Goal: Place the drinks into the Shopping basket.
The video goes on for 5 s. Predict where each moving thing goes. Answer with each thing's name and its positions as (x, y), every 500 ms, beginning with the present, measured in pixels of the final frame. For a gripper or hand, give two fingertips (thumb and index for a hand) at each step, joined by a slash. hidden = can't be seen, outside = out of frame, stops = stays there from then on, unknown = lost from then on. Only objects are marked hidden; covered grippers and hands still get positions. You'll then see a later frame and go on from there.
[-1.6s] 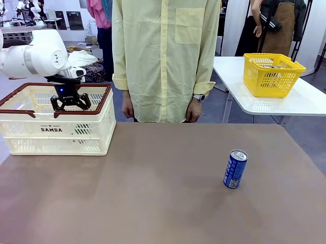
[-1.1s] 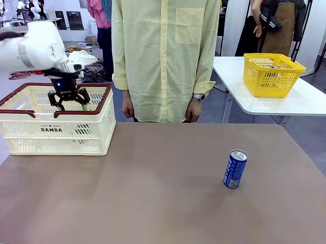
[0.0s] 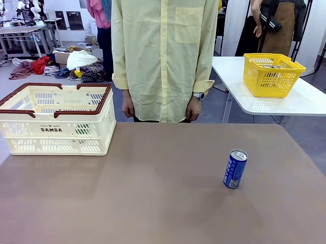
green drink can: (264, 78) (264, 78) (264, 78) (264, 78) (265, 72) (266, 45) (213, 97) (175, 147) (169, 160) (164, 173) (159, 184)
hand on the left: (132, 116)/(128, 117) (133, 116)/(129, 117) (136, 117)/(132, 118) (147, 118)/(143, 120) (154, 119)/(150, 121) (145, 117)/(141, 119) (133, 112)/(130, 113) (129, 108)/(127, 110) (131, 109)/(128, 110) (133, 109)/(130, 111) (136, 110)/(133, 111)
hand on the right: (187, 118)/(191, 120) (188, 118)/(192, 120) (196, 113)/(200, 115) (231, 85)/(237, 88) (258, 59)/(267, 62) (256, 41)/(268, 39) (208, 88)/(221, 97) (178, 122)/(190, 137) (181, 119)/(190, 129) (184, 115)/(190, 122) (192, 114)/(195, 116)
robot's right gripper: outside outside outside outside (276, 135)/(261, 121) (254, 148)/(235, 144) (281, 142)/(258, 135) outside outside outside outside

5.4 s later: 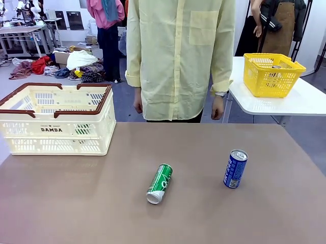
hand on the left: (142, 111)/(139, 113) (142, 111)/(139, 113) (138, 111)/(134, 113) (133, 111)/(130, 113) (133, 112)/(130, 114) (133, 113)/(130, 115) (133, 114)/(130, 116) stops
hand on the right: (212, 117)/(215, 119) (194, 114)/(197, 116) (195, 109)/(198, 112) (194, 113)/(197, 115) (188, 113)/(192, 115) (189, 114)/(192, 116) (189, 115)/(192, 117) (189, 116)/(193, 118) stops
robot's right gripper: outside outside outside (289, 148)/(265, 137) (250, 140)/(225, 141) (255, 139)/(230, 141) (261, 152)/(233, 154) (256, 149)/(229, 150) (252, 147)/(224, 148) (250, 158)/(223, 160) (253, 163)/(226, 164)

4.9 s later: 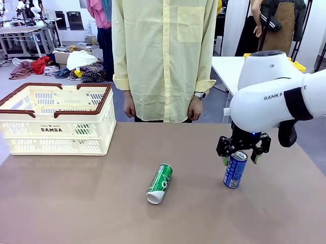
blue drink can: (235, 169) (236, 167) (237, 165) (234, 151) (222, 136) (211, 121) (163, 134) (141, 140) stops
hand on the left: (134, 116)/(130, 117) (134, 116)/(130, 118) (134, 117)/(130, 118) (134, 116)/(131, 117) (135, 112)/(131, 114) stops
hand on the right: (189, 118)/(193, 120) (189, 118)/(193, 120) (189, 118)/(193, 120) (190, 117)/(193, 119) (190, 113)/(193, 115) (190, 110)/(193, 112) (189, 111)/(192, 113) stops
robot's right gripper: (253, 163)/(226, 164) (247, 165)/(229, 166) (246, 165)/(230, 166) (256, 132)/(238, 132) (261, 120)/(243, 120) (232, 115)/(216, 118) (156, 121)/(143, 126) (146, 135)/(134, 140) (147, 133)/(135, 138) (151, 128)/(131, 136) (163, 87)/(140, 85)

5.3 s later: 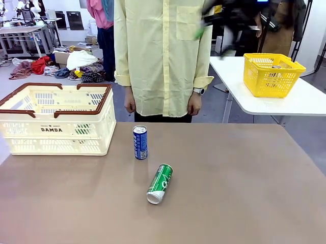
hand on the right: (189, 112)/(193, 114) (190, 113)/(193, 115) (190, 114)/(194, 116) (190, 115)/(193, 117) (190, 117)/(193, 119) stops
robot's left gripper: outside outside outside outside (63, 61)/(49, 88) (140, 118)/(114, 122) (142, 116)/(116, 121) (153, 119)/(129, 119) (149, 130)/(126, 130) (151, 139)/(129, 139) (154, 138)/(133, 138)
robot's right gripper: (215, 59)/(193, 41) (316, 105)/(320, 70) outside outside stops

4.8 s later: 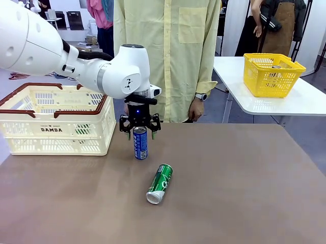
blue drink can: (141, 142) (141, 142) (140, 144) (136, 126) (131, 102) (131, 94) (122, 80) (82, 47) (69, 63) (55, 78) (46, 93)
robot's left gripper: (153, 139)/(131, 139) (152, 140)/(134, 140) (148, 141)/(134, 141) (146, 131)/(132, 131) (138, 90)/(122, 91) (140, 94)/(124, 94) (134, 75)/(118, 76) (81, 37)/(67, 40) (43, 68)/(30, 73) (55, 92)/(42, 96) (51, 86)/(38, 91)

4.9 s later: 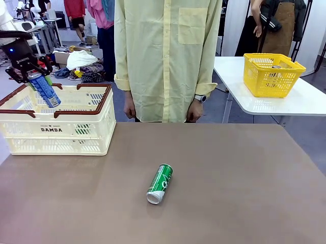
blue drink can: (44, 90) (52, 105) (56, 113) (59, 119) (61, 123) stops
hand on the right: (187, 120)/(191, 121) (188, 120)/(191, 121) (188, 119)/(192, 121) (188, 120)/(192, 122) (188, 120)/(192, 122) (187, 120)/(191, 122) (187, 120)/(191, 122) (187, 120)/(191, 122) (187, 120)/(191, 121) (188, 119)/(192, 121) (199, 107)/(203, 108)
robot's left gripper: (51, 85)/(37, 90) (60, 104)/(46, 105) (62, 113)/(50, 113) (65, 115)/(52, 115) (68, 112)/(49, 112) (68, 92)/(49, 96) (40, 46)/(34, 65) outside stops

